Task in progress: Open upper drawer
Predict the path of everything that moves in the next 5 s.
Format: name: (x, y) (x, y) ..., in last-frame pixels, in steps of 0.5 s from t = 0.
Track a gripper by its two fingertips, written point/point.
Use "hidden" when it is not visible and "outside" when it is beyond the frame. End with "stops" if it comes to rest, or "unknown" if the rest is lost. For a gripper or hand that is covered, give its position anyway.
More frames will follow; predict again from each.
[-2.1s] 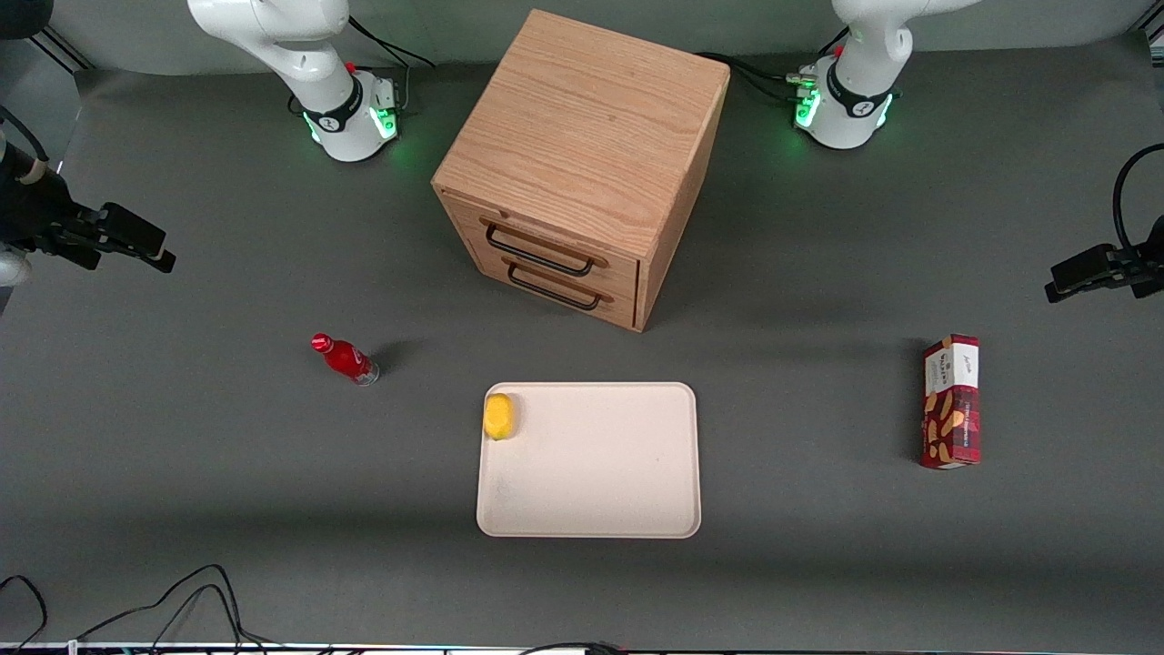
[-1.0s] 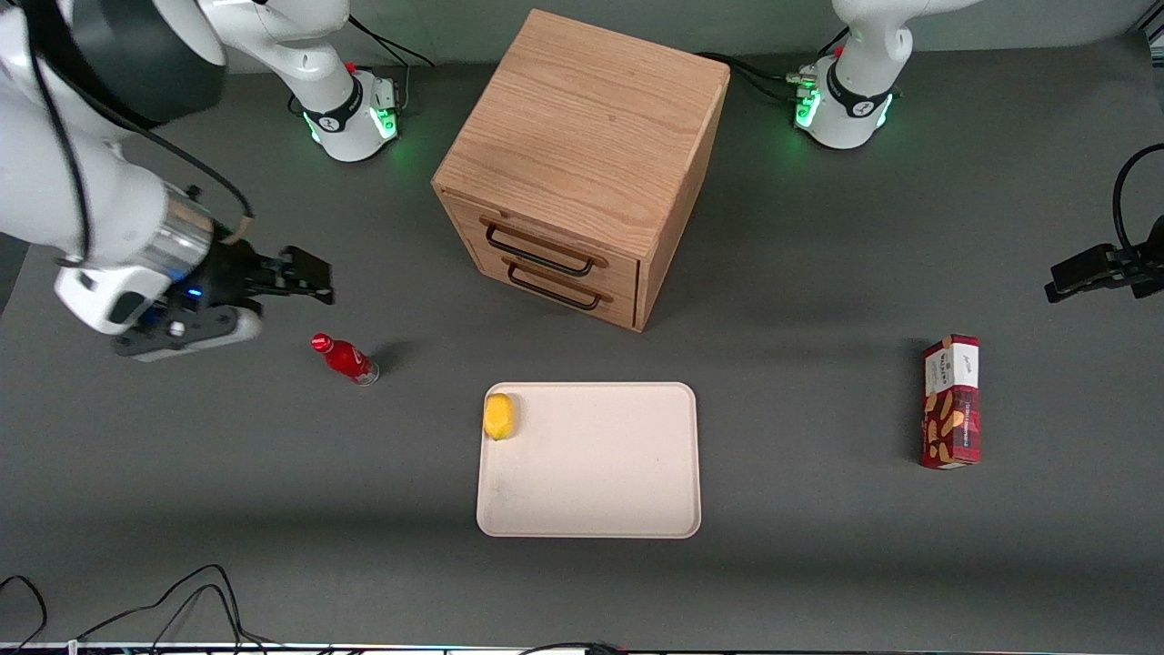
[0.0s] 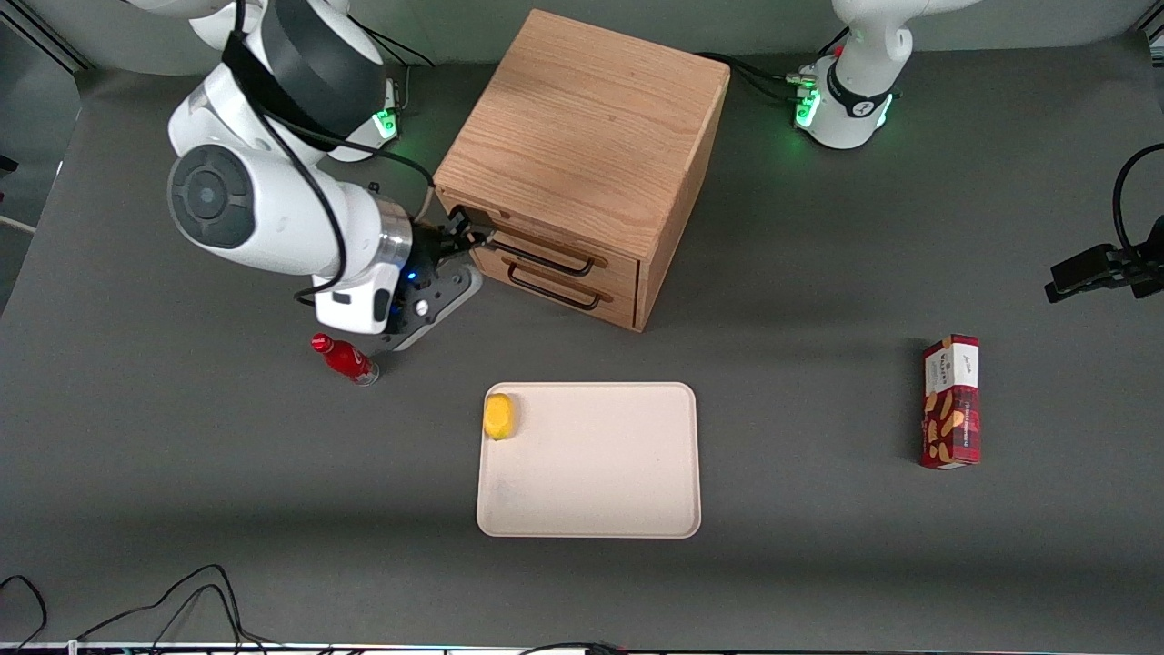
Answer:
gripper: (441, 288)/(491, 247) (467, 276)/(506, 225) (490, 288)/(525, 236) (494, 297)/(528, 248) (503, 288)/(535, 238) (506, 290)/(537, 241) (507, 294)/(538, 246) (507, 299)/(539, 251) (510, 303)/(541, 256) (511, 306)/(542, 258) (507, 320)/(538, 273)

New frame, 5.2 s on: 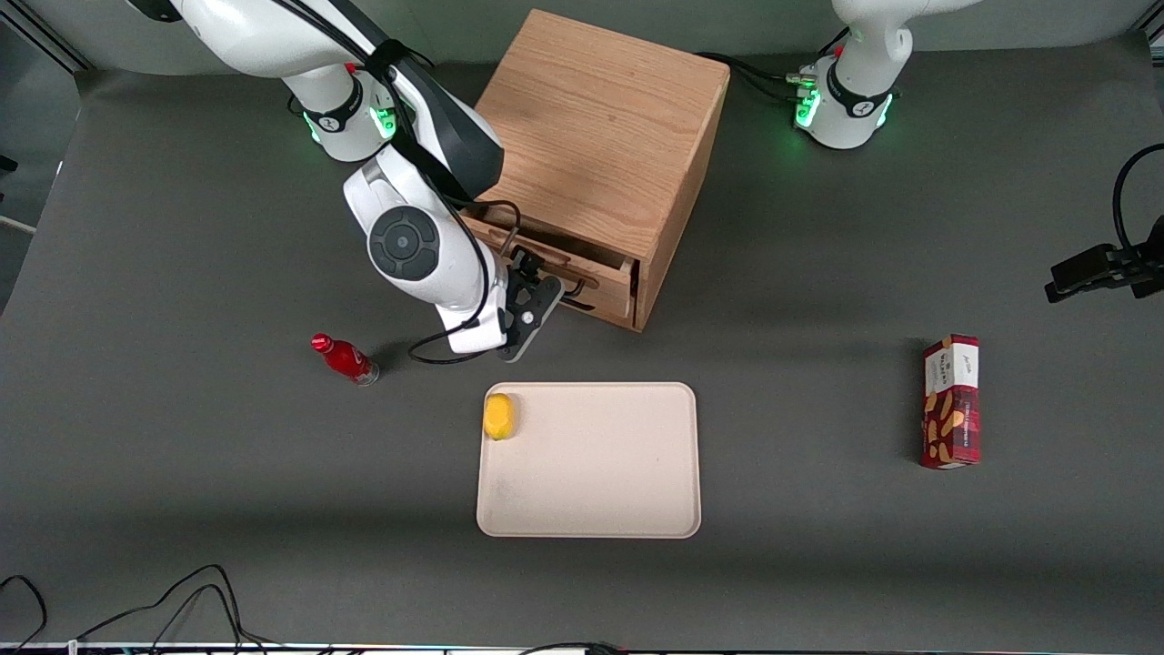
wooden upper drawer with black handle: (564, 196) (560, 208) (551, 226) (546, 236) (542, 245) (537, 255) (532, 266) (528, 277) (524, 287) (519, 296) (516, 307)
gripper: (503, 328)/(535, 281) (503, 340)/(534, 292) (489, 360)/(520, 311) (477, 370)/(508, 321) (479, 382)/(510, 333) (475, 393)/(506, 343) (465, 405)/(498, 356) (456, 416)/(489, 367) (448, 427)/(482, 378) (446, 436)/(480, 386) (440, 448)/(475, 399)

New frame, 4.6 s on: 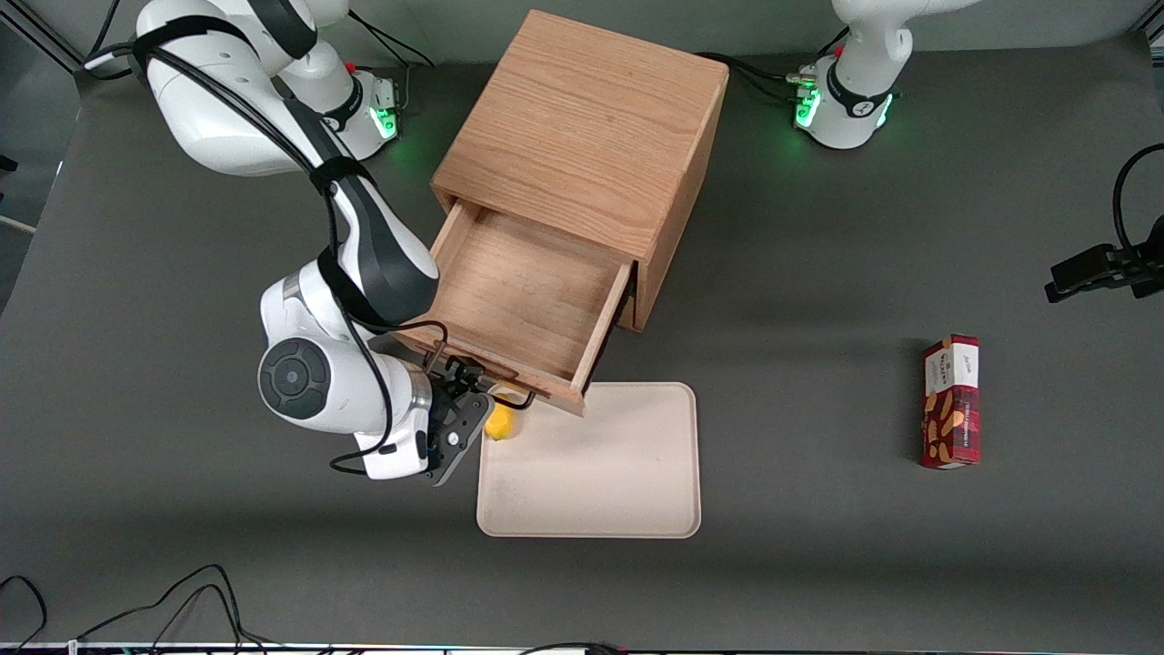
gripper: (445, 438)/(479, 388) (438, 450)/(473, 401) (440, 450)/(475, 400) (440, 446)/(475, 397) (431, 444)/(466, 395) (429, 437)/(464, 387) (400, 413)/(437, 359) (295, 371)/(341, 316) (229, 318)/(284, 269) (165, 249)/(231, 209) (114, 240)/(184, 221)

